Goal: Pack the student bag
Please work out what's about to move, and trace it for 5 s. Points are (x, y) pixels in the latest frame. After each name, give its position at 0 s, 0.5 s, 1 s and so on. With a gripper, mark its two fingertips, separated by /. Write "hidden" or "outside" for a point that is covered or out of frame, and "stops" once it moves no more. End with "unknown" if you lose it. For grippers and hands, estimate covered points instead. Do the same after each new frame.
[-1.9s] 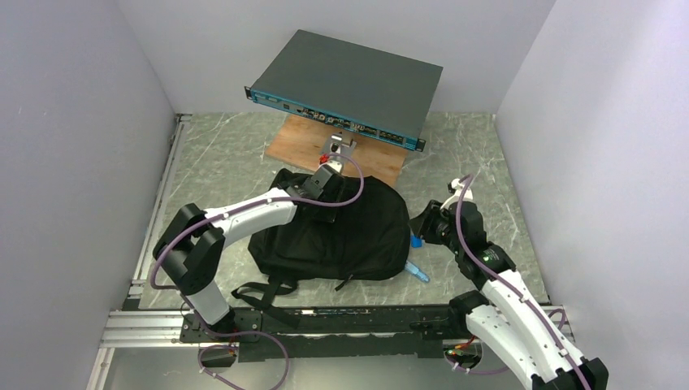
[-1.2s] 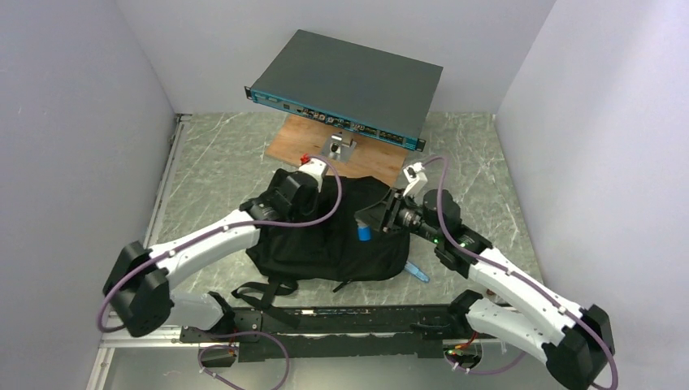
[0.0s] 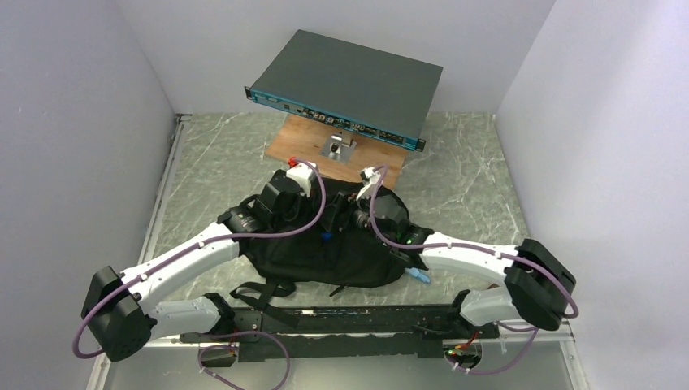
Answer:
light blue marker: (417, 271) (417, 271) (417, 271) (417, 271) (424, 266) (435, 258) (402, 220) (351, 218) (326, 223) hidden hidden
left gripper: (315, 212)/(310, 218) (315, 212)/(310, 218) (315, 212)/(310, 218) (315, 212)/(310, 218) (315, 212)/(310, 217) (315, 211)/(310, 217) (315, 211)/(310, 217) (314, 211)/(309, 217) (312, 211)/(307, 217) (312, 211)/(307, 217) (302, 217)/(297, 232)
right gripper: (323, 224)/(333, 231) (388, 235)/(398, 246) (414, 251)/(427, 272) (416, 257)/(427, 283) (423, 252)/(433, 275) (435, 245)/(445, 261) (405, 211)/(416, 229) (354, 211)/(366, 231) (324, 221)/(333, 236) (329, 239)/(343, 251) (329, 258)/(338, 266)

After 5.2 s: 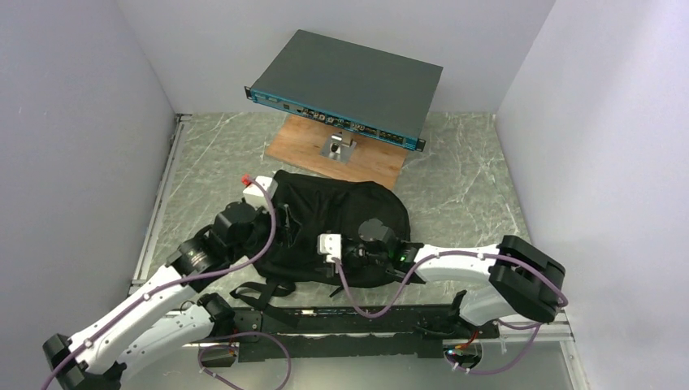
left gripper: (294, 222)/(290, 242) (288, 232)/(282, 253) (285, 238)/(279, 257) (313, 258)/(304, 271) (323, 249)/(317, 261) (322, 253)/(312, 269) (333, 242)/(324, 257) (334, 235)/(324, 253) (337, 231)/(328, 246) (336, 235)/(329, 247) (326, 248)/(320, 258)
right gripper: (324, 266)/(329, 273) (316, 268)/(323, 274) (310, 269)/(317, 276) (313, 236)/(318, 241) (325, 227)/(329, 231) (325, 206)/(329, 211) (326, 203)/(330, 208) (328, 199)/(332, 205) (329, 199)/(333, 205) (329, 201)/(333, 206) (325, 186)/(329, 191)

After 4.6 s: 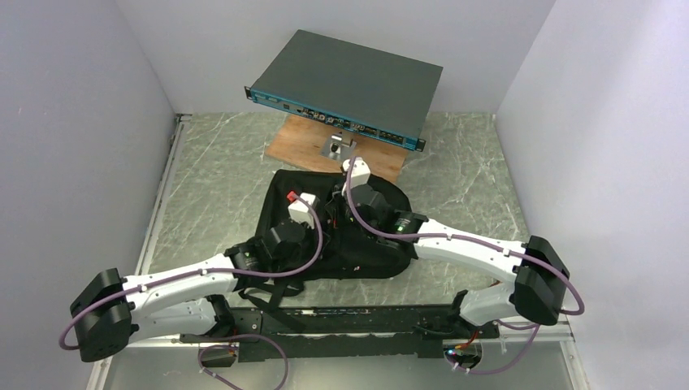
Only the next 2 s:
left gripper: (335, 238)/(328, 249) (323, 251)/(317, 262) (324, 252)/(316, 266) (283, 201)/(307, 220) (232, 182)/(268, 202)
right gripper: (328, 201)/(333, 207) (323, 180)/(328, 185) (337, 171)/(346, 187) (419, 175)/(451, 170) (468, 170)/(508, 168)

